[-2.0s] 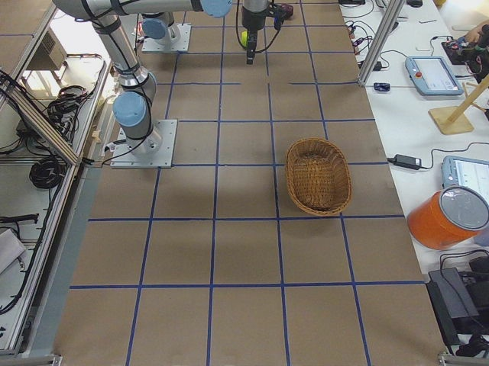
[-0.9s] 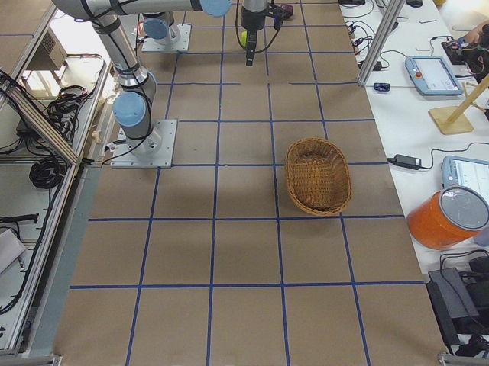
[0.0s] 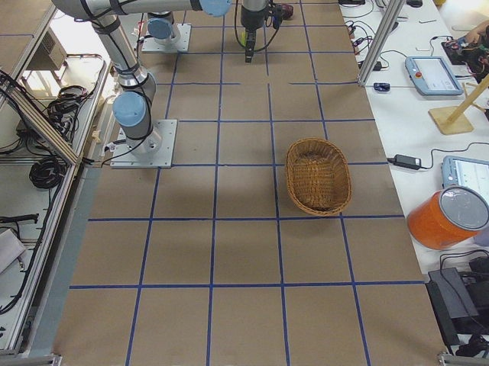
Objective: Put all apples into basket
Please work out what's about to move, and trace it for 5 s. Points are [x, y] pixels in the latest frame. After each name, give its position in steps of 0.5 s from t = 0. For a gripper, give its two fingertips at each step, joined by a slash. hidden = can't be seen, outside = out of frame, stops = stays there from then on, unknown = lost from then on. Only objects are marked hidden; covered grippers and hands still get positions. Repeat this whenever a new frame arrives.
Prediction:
green apple: [246, 38] [246, 38] [254, 51] [264, 65] [269, 74] [270, 77] [270, 77] [270, 77] [272, 77] [274, 76] [276, 75]
robot's left gripper: [248, 32]/[249, 42] [250, 35]/[251, 43] [256, 41]/[260, 48] [265, 62]/[271, 68] [269, 67]/[276, 75] [274, 45]/[281, 54] [280, 6]/[282, 16] outside outside [252, 2]/[250, 9] [250, 9]/[248, 16]
robot's right gripper: [250, 46]/[248, 62] [250, 47]/[248, 62] [250, 47]/[249, 63] [250, 49]/[249, 65] [249, 56]/[248, 72] [258, 64]/[258, 80] [262, 60]/[265, 75] [266, 61]/[272, 74] [268, 65]/[274, 78] [267, 70]/[273, 83] [270, 72]/[274, 84]

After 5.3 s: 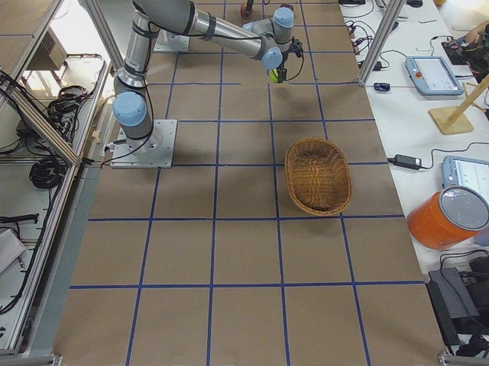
green apple: [277, 75] [294, 116] [312, 158] [318, 179] [319, 193] [320, 201] stops
red-yellow apple: [247, 10] [256, 18] [265, 26] [267, 44] [266, 67] [266, 79] stops
robot's left gripper: [249, 9]/[247, 16] [258, 8]/[258, 14] [268, 19]/[270, 26] [268, 51]/[274, 58] [264, 71]/[270, 79] [278, 48]/[286, 56] [287, 14]/[290, 22] outside/[287, 8] [285, 4]/[283, 12] stops
robot's right gripper: [279, 73]/[283, 84] [302, 108]/[303, 121] [311, 151]/[313, 166] [316, 184]/[319, 200] [317, 192]/[321, 209] [321, 168]/[327, 185] [308, 105]/[314, 119] [288, 67]/[293, 81] [276, 64]/[279, 79] [268, 67]/[270, 81] [261, 70]/[264, 84]

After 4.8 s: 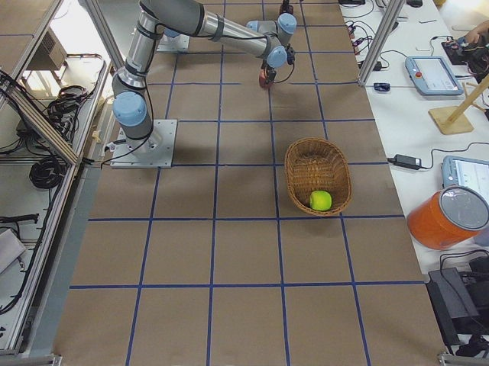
red-yellow apple: [266, 79] [275, 80] [284, 81] [296, 110] [308, 150] [312, 175] stops
dark red apple: [286, 11] hidden hidden hidden [264, 73] [265, 77] hidden hidden [265, 77] stops
robot's left gripper: [287, 7]/[285, 15] [284, 6]/[282, 12] [274, 15]/[274, 22] [269, 41]/[272, 49] [263, 68]/[267, 76] [266, 61]/[272, 71] [264, 17]/[268, 26] outside outside stops
robot's right gripper: [263, 69]/[266, 83] [264, 71]/[267, 84] [278, 70]/[280, 82] [302, 98]/[302, 110] [307, 144]/[309, 157] [310, 168]/[313, 182] [310, 155]/[315, 173] [294, 85]/[299, 101] [270, 62]/[276, 75] [263, 61]/[267, 75] [264, 67]/[268, 80]

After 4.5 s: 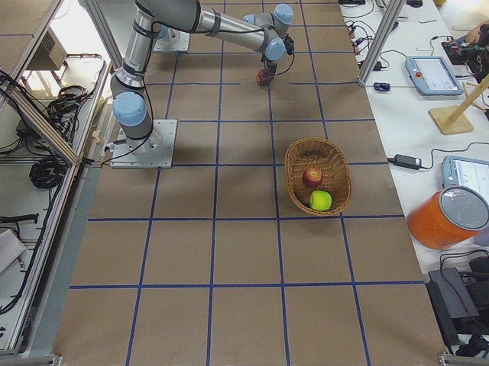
dark red apple: [265, 77] [265, 77] [267, 78] [275, 80] [282, 82] [299, 106] [313, 131] [317, 142] [321, 153] [324, 162] [323, 162]
robot's right gripper: [263, 62]/[267, 76] [264, 67]/[269, 80] [264, 70]/[269, 83] [266, 75]/[270, 87] [278, 76]/[281, 86] [303, 96]/[304, 107] [315, 133]/[318, 146] [316, 150]/[320, 162] [316, 148]/[319, 161] [309, 134]/[314, 151] [288, 90]/[290, 108]

